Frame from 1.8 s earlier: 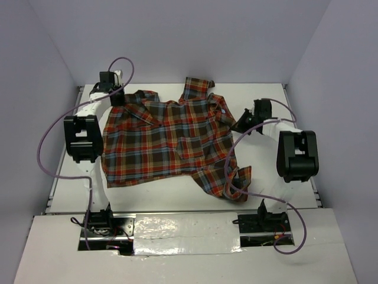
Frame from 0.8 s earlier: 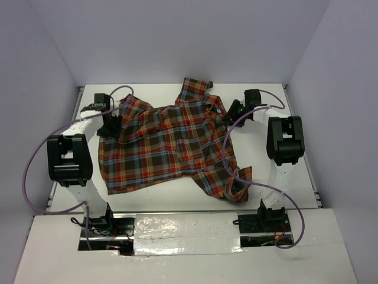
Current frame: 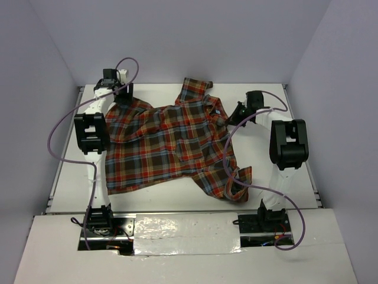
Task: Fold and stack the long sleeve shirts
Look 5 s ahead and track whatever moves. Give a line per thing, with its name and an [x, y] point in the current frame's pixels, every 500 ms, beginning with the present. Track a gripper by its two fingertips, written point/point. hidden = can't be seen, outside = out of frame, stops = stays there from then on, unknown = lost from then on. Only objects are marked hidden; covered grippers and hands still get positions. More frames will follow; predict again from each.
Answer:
plaid long sleeve shirt: [174, 143] [174, 143] [174, 144] [174, 144] [177, 141] [181, 137] [179, 136] stops
robot's left gripper: [122, 101]/[133, 102] [129, 105]/[129, 105] [122, 98]/[122, 98] [122, 98]/[122, 98] [120, 98]/[120, 98] [117, 92]/[117, 92] [106, 89]/[119, 88] [103, 90]/[118, 87] [100, 126]/[117, 124] [99, 148]/[115, 151] [95, 124]/[111, 133]
robot's right gripper: [226, 123]/[226, 123] [236, 128]/[236, 128] [235, 134]/[244, 140] [226, 104]/[237, 109] [228, 112]/[228, 112] [240, 102]/[240, 102] [239, 96]/[248, 105] [245, 112]/[258, 121] [238, 137]/[252, 144] [236, 154]/[236, 154] [242, 143]/[258, 153]

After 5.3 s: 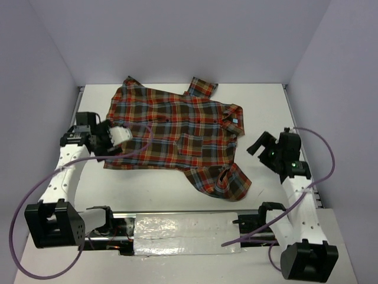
plaid long sleeve shirt: [178, 134] [178, 134] [178, 134] [177, 134] [176, 131] [176, 135] [175, 136] [173, 134] [172, 130] [171, 128] [170, 126]
robot's left gripper: [102, 136]/[108, 153] [115, 149]/[115, 167] [117, 161]/[117, 161] [116, 160]/[116, 160] [111, 161]/[111, 161] [110, 170]/[110, 170] [115, 158]/[115, 158] [116, 152]/[116, 152] [116, 144]/[116, 144] stops
robot's right gripper: [248, 149]/[263, 161] [244, 167]/[256, 183] [234, 171]/[245, 184] [245, 165]/[245, 165] [268, 138]/[268, 138] [273, 130]/[273, 130] [235, 118]/[235, 118] [230, 82]/[230, 82] [220, 71]/[220, 71] [208, 64]/[208, 64] [208, 48]/[208, 48]

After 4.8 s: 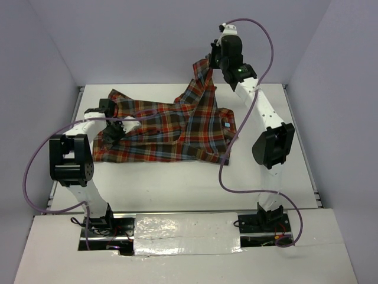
plaid long sleeve shirt: [170, 127] [169, 126] [167, 127] [166, 127] [166, 127] [166, 128] [167, 142] [168, 153] stops
robot's left gripper: [115, 144]/[115, 144] [114, 144]/[114, 145] [102, 131]/[108, 136] [84, 125]/[98, 128] [92, 154]/[108, 154] [103, 155]/[104, 155] [102, 166]/[102, 166] [84, 168]/[99, 173] [153, 91]/[166, 99] [169, 97]/[183, 98] [183, 103]/[183, 103]
robot's right gripper: [209, 57]/[209, 57] [202, 55]/[202, 55] [199, 64]/[199, 64] [192, 64]/[210, 63] [225, 138]/[240, 144] [223, 149]/[224, 150] [235, 155]/[235, 155] [237, 162]/[248, 170] [236, 118]/[240, 120] [221, 123]/[225, 125] [224, 125]/[228, 127]

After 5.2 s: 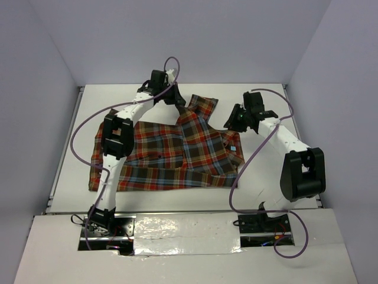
robot's left gripper: [184, 103]/[184, 103] [200, 117]/[200, 117] [204, 156]/[204, 156] [201, 162]/[201, 162] [201, 160]/[201, 160] [202, 157]/[202, 157] [210, 143]/[210, 143] [212, 129]/[212, 129] [211, 155]/[211, 155] [208, 173]/[207, 174] [204, 177]/[198, 189]
robot's right gripper: [225, 126]/[228, 128] [223, 126]/[230, 127] [228, 142]/[237, 145] [207, 150]/[217, 156] [199, 154]/[208, 158] [203, 152]/[203, 152] [218, 130]/[218, 130] [220, 115]/[220, 115] [223, 146]/[223, 146] [222, 163]/[222, 163] [228, 172]/[233, 179]

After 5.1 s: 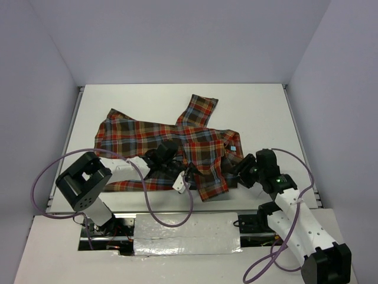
robot's left gripper: [204, 177]/[197, 190] [194, 144]/[194, 156] [192, 139]/[197, 149] [198, 141]/[201, 154] [207, 171]/[201, 184] [212, 192]/[204, 200] [216, 191]/[213, 194] [216, 190]/[216, 190] [212, 196]/[212, 196] [211, 190]/[211, 190] [207, 200]/[207, 200]
robot's right gripper: [228, 171]/[234, 178] [220, 157]/[230, 163] [219, 161]/[219, 161] [225, 158]/[229, 161] [231, 162]/[237, 166] [229, 179]/[236, 183] [228, 181]/[235, 186] [231, 187]/[231, 187] [230, 191]/[230, 191] [230, 187]/[230, 187] [228, 182]/[242, 190]

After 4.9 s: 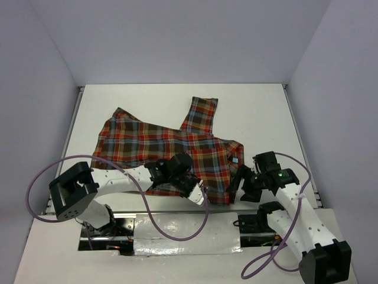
plaid long sleeve shirt: [169, 159] [169, 159] [169, 157] [172, 150] [172, 148] stops
robot's left gripper: [207, 200]/[207, 200] [206, 202]/[206, 202] [208, 201]/[208, 201] [209, 189]/[209, 189] [214, 183]/[214, 183] [214, 183]/[214, 183] [212, 185]/[212, 185] [210, 187]/[210, 187] [212, 190]/[212, 190] [213, 196]/[213, 196] [208, 166]/[208, 166]
robot's right gripper: [227, 190]/[240, 198] [237, 144]/[246, 152] [232, 144]/[238, 150] [232, 126]/[232, 126] [235, 116]/[246, 124] [237, 151]/[253, 161] [225, 180]/[234, 188] [226, 184]/[226, 184] [231, 187]/[231, 187] [233, 192]/[233, 192] [226, 161]/[226, 161]

